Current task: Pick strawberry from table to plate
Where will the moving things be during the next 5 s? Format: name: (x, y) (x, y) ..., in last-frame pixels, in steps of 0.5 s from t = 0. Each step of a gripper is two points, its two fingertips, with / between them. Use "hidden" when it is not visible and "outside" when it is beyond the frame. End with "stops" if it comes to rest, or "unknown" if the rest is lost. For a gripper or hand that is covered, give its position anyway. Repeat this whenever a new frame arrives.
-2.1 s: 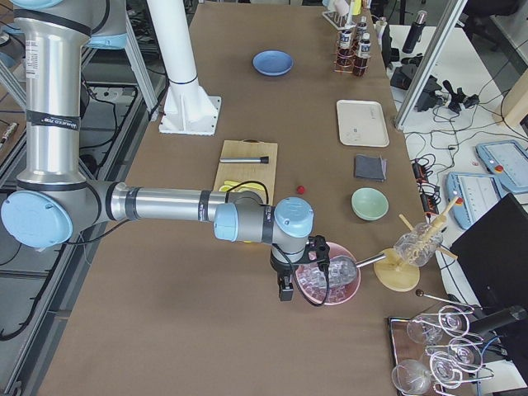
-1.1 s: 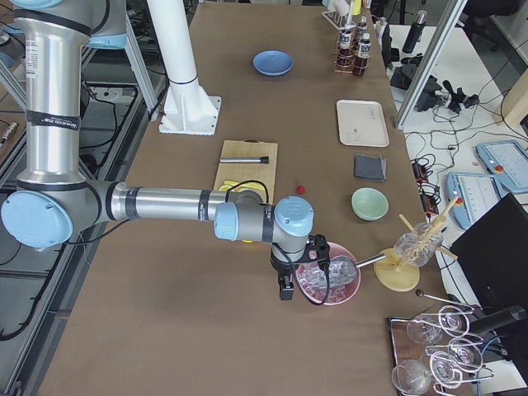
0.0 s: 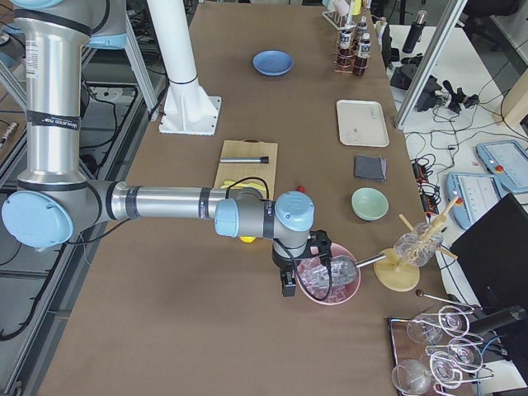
blue plate: (272, 63) (272, 63) (272, 63) (272, 63) (272, 63) (272, 63) (272, 63) (277, 67) (283, 72) (288, 90) (293, 110)
robot's left gripper: outside outside (302, 10)/(297, 14) (289, 33)/(285, 37) (283, 49)/(279, 52) (283, 54)/(280, 57) (281, 56)/(278, 58) (280, 57)/(280, 57) (288, 62)/(287, 62) (298, 78)/(298, 78) (298, 100)/(297, 100)
robot's right gripper: (282, 262)/(286, 291) (285, 255)/(289, 283) (287, 244)/(290, 272) (287, 239)/(289, 267) stops

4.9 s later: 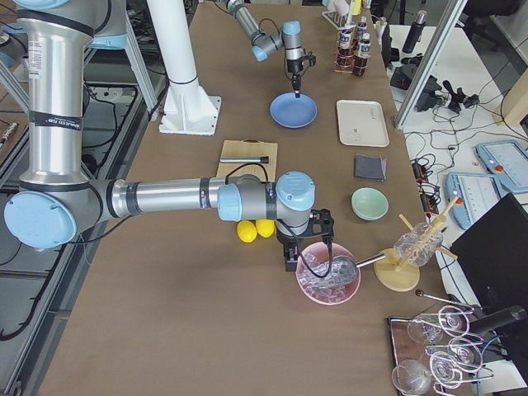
robot's left gripper: (298, 98)/(298, 99) (298, 104)/(298, 105) (300, 100)/(299, 103) (310, 71)/(306, 76) (319, 29)/(313, 36) outside/(310, 2) outside outside stops
robot's right gripper: (287, 238)/(289, 266) (287, 238)/(289, 266) (292, 230)/(293, 257) (304, 205)/(303, 228) (311, 185)/(308, 206) (311, 176)/(307, 195) (306, 177)/(305, 195) (301, 179)/(301, 196) (298, 181)/(298, 198) (298, 182)/(298, 197) (301, 183)/(300, 194)

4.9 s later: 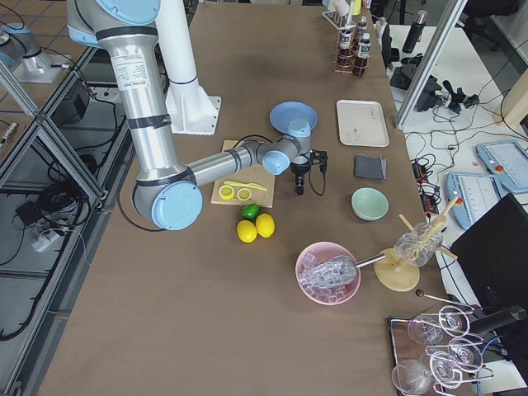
red strawberry: (300, 190) (299, 189) (300, 167) (300, 140) (298, 122) (292, 117) stops
robot's right gripper: (301, 182)/(300, 194) (299, 188)/(299, 194) (306, 166)/(305, 172) (305, 137)/(301, 141) (299, 118)/(295, 122) (294, 117)/(290, 121) (293, 117)/(289, 121) (295, 117)/(288, 123) (305, 110)/(295, 122) (319, 131)/(311, 143) (321, 170)/(318, 186)

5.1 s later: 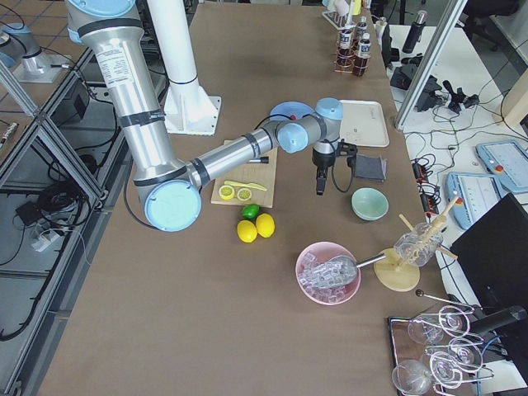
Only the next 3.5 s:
robot's right gripper: (321, 178)/(319, 195) (309, 230)/(314, 255) (300, 260)/(306, 289) (294, 263)/(299, 292) (291, 265)/(295, 295) stops

